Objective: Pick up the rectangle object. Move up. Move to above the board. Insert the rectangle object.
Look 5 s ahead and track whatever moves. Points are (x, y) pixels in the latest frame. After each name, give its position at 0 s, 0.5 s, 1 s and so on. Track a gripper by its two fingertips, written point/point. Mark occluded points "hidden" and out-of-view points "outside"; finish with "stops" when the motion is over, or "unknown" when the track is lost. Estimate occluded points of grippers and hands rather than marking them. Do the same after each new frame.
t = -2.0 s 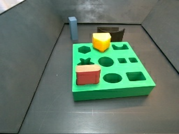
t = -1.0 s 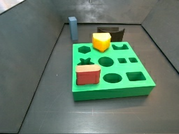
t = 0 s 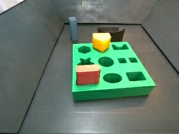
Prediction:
blue rectangular block: (73, 29) (73, 29) (73, 29) (73, 29) (73, 29) (74, 29) (75, 29) (74, 30) (74, 25) (73, 17) (71, 5)
gripper: (84, 6)/(79, 0) (82, 8)/(80, 2) (83, 14)/(80, 8) (83, 20)/(79, 14) (82, 25)/(78, 19) (78, 31)/(73, 24) (77, 29)/(75, 26) (76, 29)/(74, 26) (76, 25)/(74, 22) (75, 15)/(73, 13) (72, 1)/outside

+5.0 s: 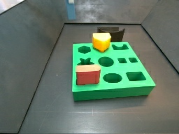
blue rectangular block: (71, 5) hidden hidden hidden hidden hidden hidden (104, 3) (117, 14) (130, 24) (140, 35)
gripper: (72, 1)/outside outside outside outside outside outside outside outside (129, 1)/(112, 2) (139, 20)/(123, 22) (147, 35)/(132, 37)

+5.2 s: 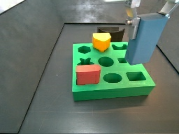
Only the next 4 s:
blue rectangular block: (145, 39) (145, 51) (143, 55) (142, 59) (142, 61) (143, 61) (142, 65) (141, 72) (140, 76)
gripper: (151, 35)/(136, 37) (150, 47)/(137, 49) (150, 55)/(137, 58) (147, 57)/(135, 59) (148, 58)/(135, 59) (150, 57)/(137, 59) (147, 62)/(134, 63) (144, 71)/(132, 72) (145, 74)/(133, 76)

